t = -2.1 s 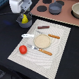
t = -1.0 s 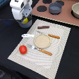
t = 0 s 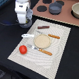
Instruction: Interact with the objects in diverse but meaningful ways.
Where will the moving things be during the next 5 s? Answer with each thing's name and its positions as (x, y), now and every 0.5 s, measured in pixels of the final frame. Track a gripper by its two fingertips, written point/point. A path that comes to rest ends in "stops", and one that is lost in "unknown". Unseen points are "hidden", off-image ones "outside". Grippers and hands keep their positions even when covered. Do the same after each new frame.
gray two-handled pot: (25, 20) (25, 20) (25, 20) (25, 20) (25, 21) (25, 21) (26, 20) (25, 19) (25, 16) (25, 13) (26, 10)
yellow toy food: (25, 19) hidden hidden hidden hidden hidden hidden hidden hidden hidden (26, 6)
gripper: (26, 23)/(28, 17) (26, 25)/(28, 18) (25, 28)/(27, 21) (25, 29)/(27, 22) (25, 28)/(26, 24) (25, 27)/(26, 25) (25, 26)/(25, 26) (25, 24)/(25, 24) (23, 20)/(23, 20) (24, 17)/(24, 17) (29, 13)/(29, 13)

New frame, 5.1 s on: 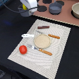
gray two-handled pot: (26, 10) (29, 7) (31, 5) (33, 3) (35, 2) (36, 1) (37, 1) (38, 1) (40, 1) (42, 2) (42, 3)
yellow toy food: (26, 6) (28, 4) (30, 2) (31, 0) hidden hidden (36, 0) (37, 0) hidden hidden hidden
gripper: (29, 12)/(29, 12) (33, 9)/(33, 9) (36, 7)/(36, 7) (37, 4)/(37, 4) (39, 2)/(39, 2) (39, 2)/(39, 2) (39, 3)/(39, 3) (39, 4)/(39, 4) (40, 4)/(40, 4) (42, 4)/(42, 4) (41, 6)/(41, 6)

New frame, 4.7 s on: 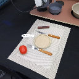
gray two-handled pot: (42, 2) (42, 3) (42, 3) (41, 4) (41, 4) (41, 5) stops
gripper: (42, 5)/(42, 5) (41, 6)/(41, 6) (40, 7)/(40, 7) (40, 6)/(40, 6) (40, 7)/(40, 7) (40, 8)/(40, 8) (39, 9)/(41, 7) (40, 5)/(42, 0) (41, 0)/outside outside (45, 3)/outside

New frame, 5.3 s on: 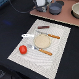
brown sausage: (43, 27) (43, 27) (43, 27) (43, 27) (43, 27) (43, 27) (44, 27) (44, 27) (45, 26) (48, 23) (51, 20)
gripper: (45, 8)/(49, 3) (45, 16)/(50, 10) (43, 21)/(47, 15) (43, 24)/(45, 17) (42, 26)/(45, 19) (42, 28)/(45, 21) (42, 29)/(44, 23) (43, 28)/(43, 27) (45, 26)/(45, 24) (48, 18)/(48, 17) (49, 20)/(49, 19)

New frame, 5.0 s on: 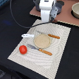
brown sausage: (51, 20) (49, 29) (46, 36) (44, 40) (43, 39) stops
gripper: (49, 20)/(49, 19) (47, 28)/(48, 27) (45, 35)/(46, 34) (43, 39)/(44, 38) (41, 42)/(44, 36) (42, 40)/(47, 32) (41, 33)/(46, 26) (36, 29)/(42, 22) (32, 28)/(37, 21) (29, 29)/(34, 23) (26, 33)/(30, 26)

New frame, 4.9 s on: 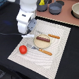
white toy knife: (28, 36) (28, 36) (28, 36) (28, 36) (28, 36) (28, 36) (29, 32) (30, 24) (36, 20) (42, 19) (46, 20)
gripper: (26, 32)/(31, 25) (25, 35)/(27, 28) (25, 37)/(27, 29) (25, 37)/(27, 30) (25, 37)/(27, 31) (26, 36)/(27, 33) (26, 32)/(27, 29) (27, 22)/(27, 20) (33, 19)/(34, 17) (40, 19)/(40, 17) (44, 20)/(44, 18)

